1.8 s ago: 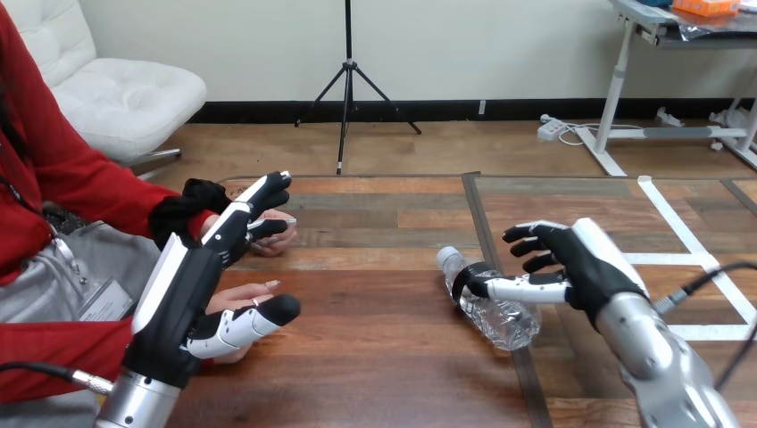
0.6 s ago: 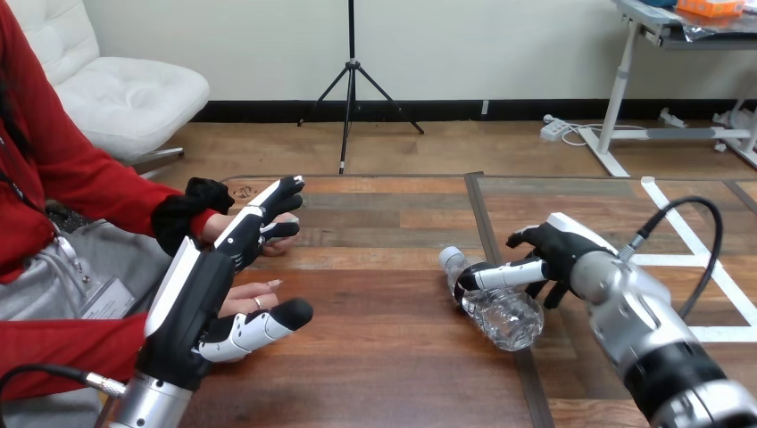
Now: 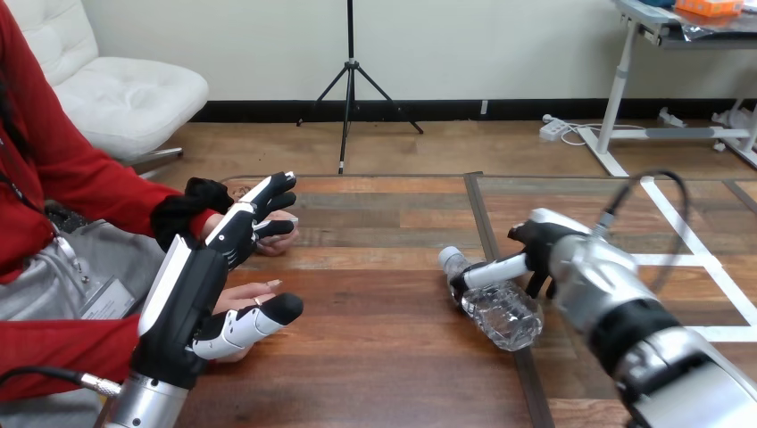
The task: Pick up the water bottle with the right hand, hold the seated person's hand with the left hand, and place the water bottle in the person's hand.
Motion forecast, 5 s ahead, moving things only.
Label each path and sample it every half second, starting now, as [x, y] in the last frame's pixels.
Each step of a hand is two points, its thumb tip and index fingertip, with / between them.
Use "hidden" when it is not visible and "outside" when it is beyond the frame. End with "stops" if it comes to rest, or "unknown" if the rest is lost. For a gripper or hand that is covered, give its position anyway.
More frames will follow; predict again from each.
clear plastic water bottle: [492, 303] [492, 303] [492, 303] [492, 303] [491, 303] [487, 303] [485, 296] [486, 284] [487, 273] [491, 271] [494, 272]
left robot hand: [299, 304]/[292, 175] [297, 304]/[293, 174] [303, 306]/[301, 174] [307, 308]/[306, 175] [303, 306]/[299, 171] [299, 305]/[294, 168] [297, 303]/[292, 166] stops
right robot hand: [452, 286]/[510, 233] [445, 303]/[497, 239] [445, 310]/[493, 244] [448, 317]/[490, 249] [459, 325]/[486, 253] [461, 330]/[480, 256] [458, 323]/[479, 250] [458, 310]/[481, 240] [457, 297]/[482, 229] [456, 292]/[487, 224] [455, 288]/[493, 221]

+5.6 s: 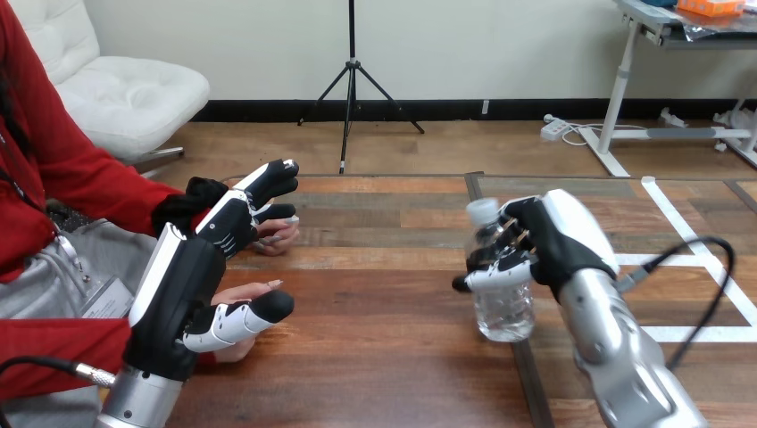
clear plastic water bottle: [499, 273] [496, 263] [492, 259] [484, 275] [483, 278] [483, 278] [481, 277] [480, 277] [479, 277] [483, 273] [487, 268]
left robot hand: [291, 300]/[293, 163] [284, 299]/[288, 162] [278, 299]/[283, 161] [279, 304]/[280, 165] [288, 312]/[280, 166] [278, 316]/[267, 167] [261, 330]/[247, 183] [244, 345]/[235, 201] [229, 358]/[235, 219] [215, 370]/[233, 234] [202, 383]/[229, 249]
right robot hand: [454, 284]/[499, 218] [452, 275]/[498, 206] [448, 270]/[493, 201] [441, 284]/[475, 223] [440, 287]/[472, 227] [439, 287]/[471, 227] [437, 287]/[469, 227] [435, 287]/[468, 227] [435, 286]/[468, 227] [438, 282]/[471, 223] [442, 278]/[474, 219]

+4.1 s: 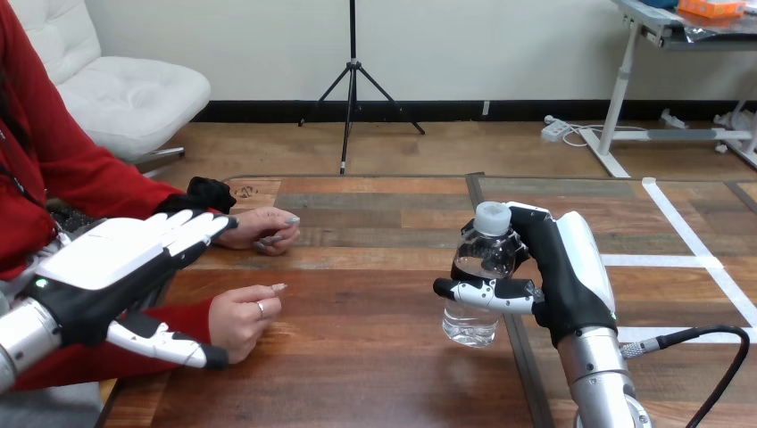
clear plastic water bottle: [479, 277] [484, 272] [488, 267] [493, 262] [496, 260] stops
left robot hand: [226, 361]/[235, 222] [213, 373]/[232, 237] [200, 385]/[229, 252] [187, 394]/[223, 264] [175, 390]/[211, 267] [163, 386]/[199, 270] [167, 377]/[195, 272] [175, 367]/[193, 275] [190, 354]/[195, 273] [204, 343]/[200, 272] [213, 335]/[206, 271]
right robot hand: [435, 286]/[468, 227] [439, 281]/[471, 222] [443, 277]/[474, 218] [447, 273]/[477, 214] [450, 270]/[481, 211] stops
person's right hand with ring: [286, 286]/[274, 314] [287, 287]/[275, 315] [289, 288]/[276, 315] [292, 290]/[278, 317] [300, 298]/[286, 323] [309, 306]/[293, 329] [313, 309]/[296, 332] [315, 310]/[298, 336] [317, 310]/[302, 334] [318, 306]/[305, 331] [318, 305]/[307, 328]

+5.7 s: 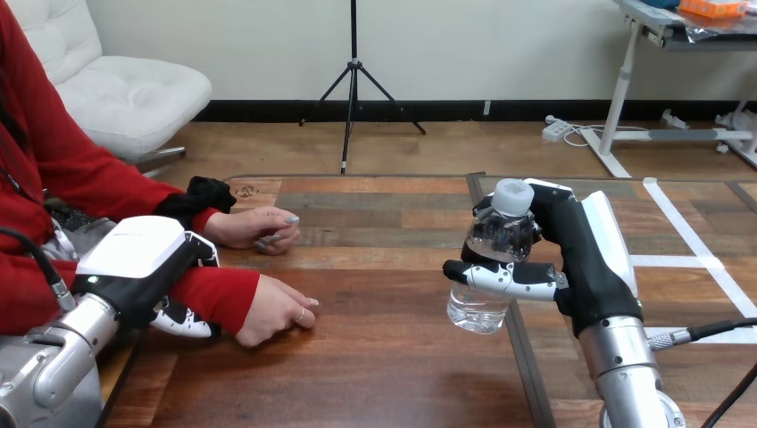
clear plastic water bottle: [491, 258] [486, 259] [486, 260] [485, 258] [478, 252] [464, 242] [449, 231] [437, 228] [427, 230] [412, 234] [396, 238]
left robot hand: [221, 330]/[216, 268] [221, 330]/[216, 268] [222, 332]/[214, 271] [222, 337]/[214, 274] [226, 338]/[219, 275] [238, 336]/[231, 270] [250, 333]/[243, 266] [261, 328]/[255, 259] [273, 321]/[265, 251] [284, 313]/[275, 241] [294, 306]/[285, 230]
right robot hand: [445, 268]/[475, 208] [440, 270]/[471, 209] [439, 270]/[471, 212] [438, 267]/[469, 209] [432, 262]/[462, 203] [418, 252]/[447, 193] [403, 243]/[432, 183] [391, 240]/[420, 180] [381, 243]/[409, 184] [366, 246]/[395, 186] [351, 249]/[379, 188]
person's right hand with ring: [319, 303]/[310, 325] [318, 300]/[311, 324] [317, 299]/[311, 323] [322, 289]/[332, 310] [329, 278]/[349, 304] [338, 266]/[363, 306] [348, 254]/[376, 308] [357, 242]/[389, 303] [367, 228]/[403, 295] [368, 206]/[409, 267] [367, 182]/[414, 234]

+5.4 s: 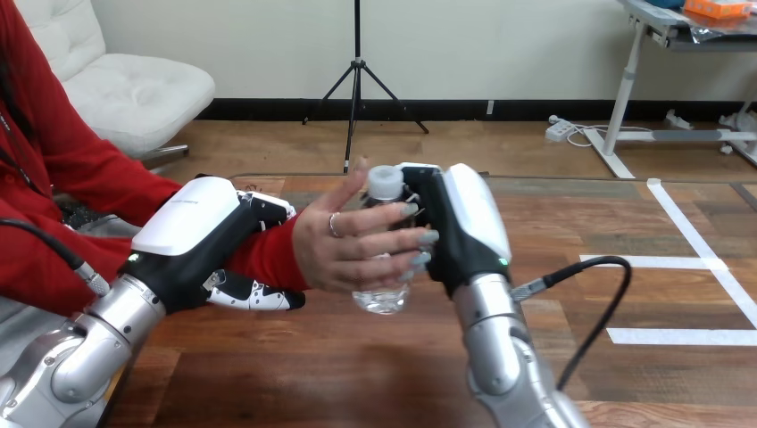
clear plastic water bottle: [383, 241] [378, 257] [373, 274] [370, 271] [368, 255] [368, 256] [368, 256] [368, 255] [372, 249] stops
left robot hand: [303, 300]/[293, 221] [300, 305]/[291, 224] [297, 309]/[288, 227] [297, 306]/[287, 222] [300, 297]/[287, 213] [301, 297]/[288, 214] [302, 297]/[289, 214] [303, 297]/[289, 213] [304, 298]/[289, 213] [309, 300]/[292, 211] [317, 303]/[298, 202]
right robot hand: [338, 252]/[367, 189] [329, 271]/[361, 200] [321, 290]/[355, 210] [316, 291]/[352, 204] [315, 279]/[352, 188] [315, 279]/[352, 188] [315, 279]/[352, 188] [315, 279]/[353, 188] [321, 278]/[357, 186] [329, 275]/[368, 182] [329, 270]/[380, 174]
person's right hand with ring: [365, 162]/[418, 208] [360, 161]/[406, 202] [354, 161]/[394, 196] [358, 160]/[390, 187] [370, 160]/[390, 176] [372, 160]/[396, 177] [374, 160]/[399, 177] [374, 159]/[399, 176] [373, 159]/[395, 175] [373, 159]/[389, 174] [376, 155]/[388, 168]

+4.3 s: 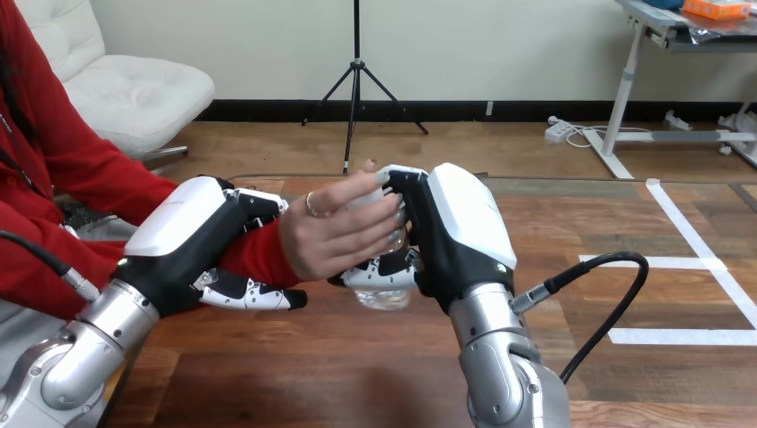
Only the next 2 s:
clear plastic water bottle: [377, 242] [376, 244] [374, 246] [372, 248] [369, 255]
left robot hand: [306, 299]/[290, 214] [314, 302]/[296, 205] [321, 305]/[302, 197] [326, 306]/[311, 174] [330, 315]/[319, 168]
right robot hand: [329, 278]/[363, 186] [329, 272]/[375, 178] [329, 266]/[387, 170] [340, 265]/[403, 177] [355, 276]/[418, 196]
person's right hand with ring: [373, 161]/[389, 176] [375, 156]/[388, 170] [377, 152]/[387, 164] [369, 154]/[385, 160] [366, 174]/[380, 182]

